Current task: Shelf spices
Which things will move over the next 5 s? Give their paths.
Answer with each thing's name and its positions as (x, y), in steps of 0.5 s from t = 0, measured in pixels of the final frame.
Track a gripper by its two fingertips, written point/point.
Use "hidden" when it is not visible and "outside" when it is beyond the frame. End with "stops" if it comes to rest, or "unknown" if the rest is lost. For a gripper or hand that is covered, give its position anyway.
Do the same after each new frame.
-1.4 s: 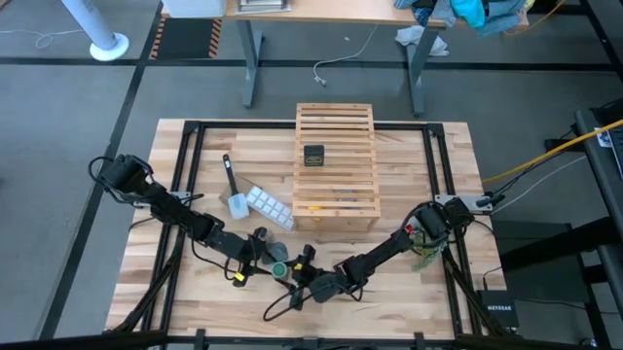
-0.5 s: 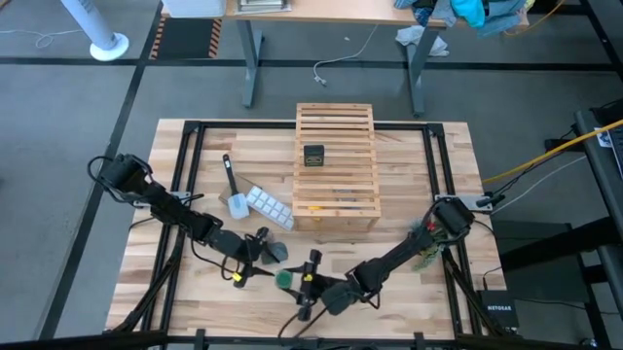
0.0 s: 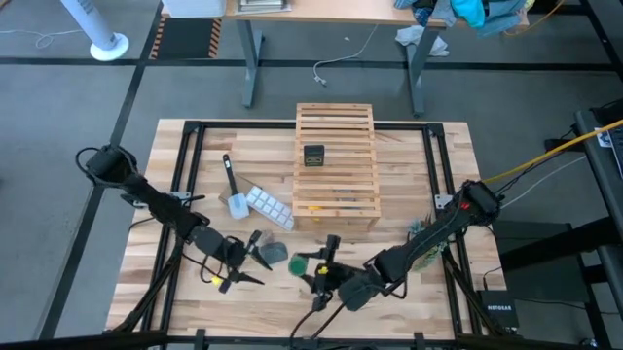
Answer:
green-lidded spice jar: (299, 265) (300, 238) (302, 211) (303, 187) (304, 178) (310, 172) (330, 174) (360, 181) (370, 175) (365, 161) (362, 159)
robot's left gripper: (272, 272)/(265, 284) (268, 276)/(260, 288) (267, 277)/(259, 289) (263, 283)/(255, 295) (263, 283)/(255, 295) (260, 286)/(252, 298) (259, 286)/(251, 299) (260, 285)/(252, 297) (262, 281)/(255, 293) stops
robot's right gripper: (294, 271)/(298, 255) (302, 231)/(306, 216) (300, 202)/(302, 187) (305, 192)/(307, 178) (302, 185)/(304, 172) (306, 181)/(309, 168) (326, 185)/(328, 170) (356, 189)/(359, 175) (363, 183)/(367, 169) (358, 168)/(362, 155) (355, 163)/(357, 151)

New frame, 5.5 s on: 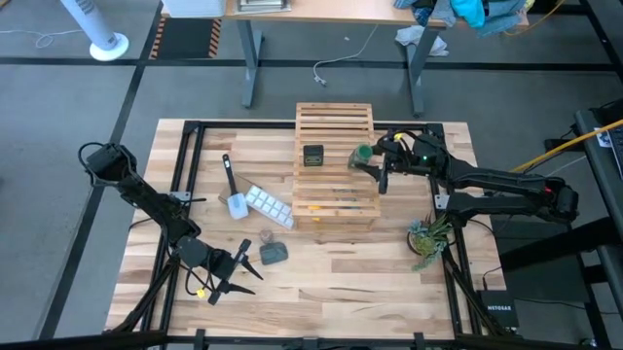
robot's left gripper: (263, 281)/(255, 293) (262, 281)/(255, 293) (262, 281)/(255, 293) (262, 281)/(255, 293) (262, 281)/(255, 293) (263, 281)/(255, 293) (262, 281)/(255, 293) (266, 276)/(259, 289) (286, 229)/(285, 242) stops

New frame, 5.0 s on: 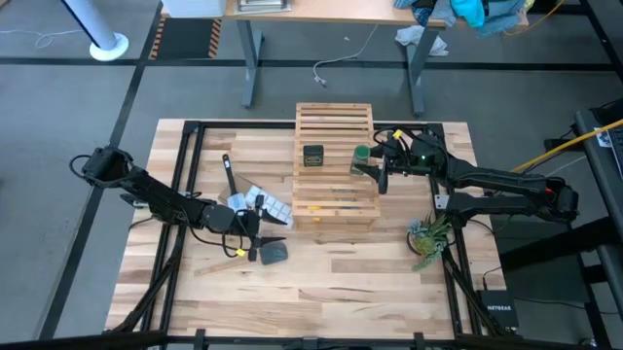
robot's left gripper: (288, 224)/(286, 237) (288, 224)/(286, 237) (288, 224)/(286, 237) (287, 225)/(285, 238) (281, 227)/(279, 239) (275, 228)/(273, 239) (275, 228)/(273, 239) (280, 224)/(280, 236) (264, 226)/(265, 237) (250, 235)/(252, 246) (255, 234)/(258, 245)
robot's right gripper: (355, 165)/(358, 152) (355, 168)/(357, 155) (354, 172)/(356, 150) (370, 180)/(365, 156) (391, 187)/(383, 161) (405, 205)/(391, 182) (402, 202)/(390, 179) (402, 202)/(390, 180) (404, 216)/(390, 193) (403, 231)/(389, 207) (396, 245)/(382, 220)

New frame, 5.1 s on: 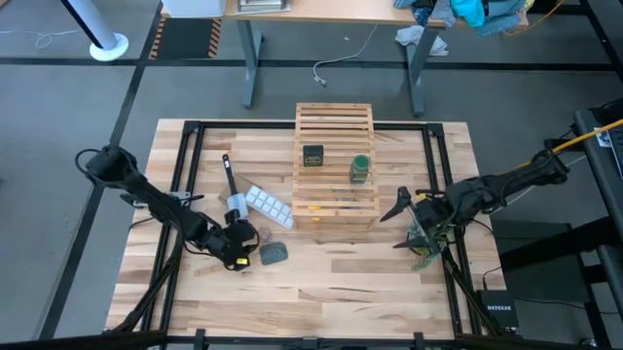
small clear spice jar: (265, 235) (270, 236) (275, 239) (276, 239) (278, 238) (279, 238) (280, 237) (282, 234) stops
robot's left gripper: (257, 234)/(260, 245) (267, 231)/(269, 242) (269, 242)/(271, 253) (270, 234)/(272, 245) (274, 234)/(276, 245) (280, 233)/(281, 244) (279, 224)/(282, 235) (281, 229)/(283, 240) (282, 233)/(283, 243) (283, 232)/(284, 243) (283, 225)/(285, 236)

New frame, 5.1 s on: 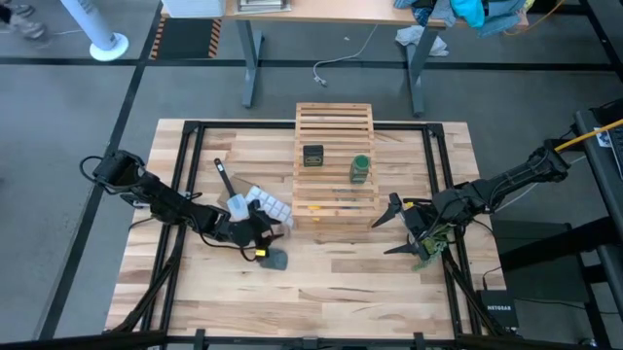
small clear spice jar: (282, 231) (286, 227) (283, 236) (284, 239) (286, 240) (287, 239) (288, 239) (290, 236) (292, 235) (294, 236) (299, 239)
robot's left gripper: (283, 223)/(285, 234) (282, 219)/(284, 230) (282, 225)/(284, 235) (281, 231)/(282, 242) (277, 237)/(278, 246) (278, 240)/(278, 241) (279, 242)/(279, 242) (283, 241)/(283, 241) (280, 229)/(280, 229) (286, 231)/(286, 231) (293, 242)/(293, 242)
robot's right gripper: (384, 253)/(372, 228) (384, 253)/(372, 228) (384, 254)/(372, 229) (385, 259)/(372, 234) (370, 294)/(358, 268) (354, 312)/(343, 288) (334, 316)/(327, 290) (326, 293)/(326, 278) (326, 282)/(326, 281) (319, 273)/(319, 272) (320, 264)/(320, 263)

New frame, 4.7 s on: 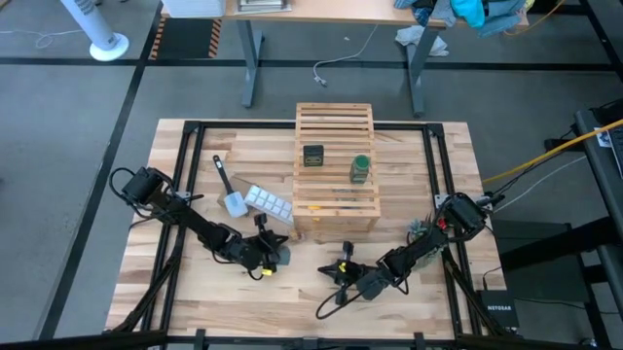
small clear spice jar: (296, 236) (302, 240) (303, 241) (303, 241) (303, 242) (303, 245) (310, 251) (312, 252) (313, 252) (310, 251) (305, 250)
robot's left gripper: (289, 237)/(289, 237) (296, 247)/(296, 247) (297, 232)/(297, 232) (295, 237)/(295, 237) (300, 245)/(300, 245) (301, 236)/(301, 236) (303, 246)/(303, 246) (303, 252)/(303, 252) (307, 253)/(307, 253) (303, 264)/(303, 264) (305, 260)/(305, 260)
robot's right gripper: (318, 270)/(318, 270) (320, 262)/(320, 262) (321, 261)/(321, 260) (321, 261)/(321, 261) (322, 257)/(322, 257) (322, 257)/(322, 257) (324, 255)/(324, 255) (326, 239)/(326, 239) (320, 240)/(320, 240) stops

